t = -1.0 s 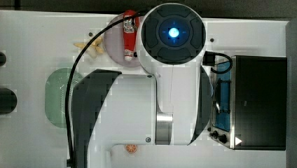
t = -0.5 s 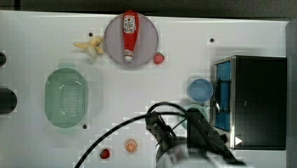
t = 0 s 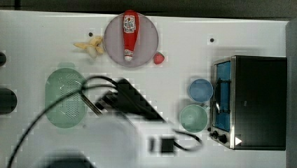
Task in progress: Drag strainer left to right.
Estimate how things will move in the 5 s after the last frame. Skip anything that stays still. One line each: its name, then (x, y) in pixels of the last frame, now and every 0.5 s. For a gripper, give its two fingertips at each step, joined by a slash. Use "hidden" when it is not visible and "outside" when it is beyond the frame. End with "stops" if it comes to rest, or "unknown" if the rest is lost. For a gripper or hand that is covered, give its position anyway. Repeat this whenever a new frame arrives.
green oval strainer: (66, 98) (66, 98) (67, 98) (69, 99) (71, 101) (77, 100) (85, 97) (108, 95) (129, 95) (148, 96) (158, 96)
gripper: (141, 127)/(117, 100) (79, 118)/(65, 97) (57, 123)/(49, 101) (68, 116)/(66, 96) (89, 112)/(88, 93) (91, 113)/(91, 95) (102, 109)/(103, 90) (122, 105)/(124, 87) (142, 106)/(144, 87) (161, 106)/(162, 87) (175, 108)/(175, 89)

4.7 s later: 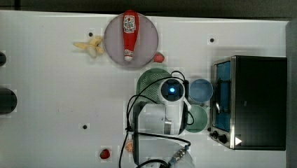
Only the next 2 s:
gripper: (168, 108)/(169, 90) (174, 106)/(170, 88) (172, 107)/(159, 89) (178, 113)/(159, 87) (181, 131)/(159, 102)

